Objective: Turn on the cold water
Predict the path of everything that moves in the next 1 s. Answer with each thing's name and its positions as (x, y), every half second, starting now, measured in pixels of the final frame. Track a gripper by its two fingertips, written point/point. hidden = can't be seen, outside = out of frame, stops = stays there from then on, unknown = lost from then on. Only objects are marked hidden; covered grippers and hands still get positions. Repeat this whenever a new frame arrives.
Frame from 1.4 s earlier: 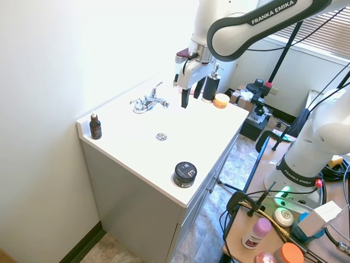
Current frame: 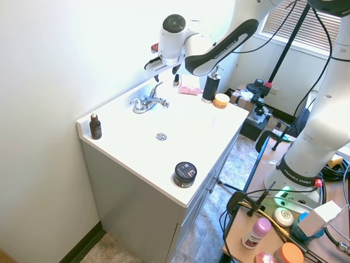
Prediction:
robot gripper: (157, 82)/(173, 75) (160, 89)/(175, 81) (166, 93)/(181, 85)

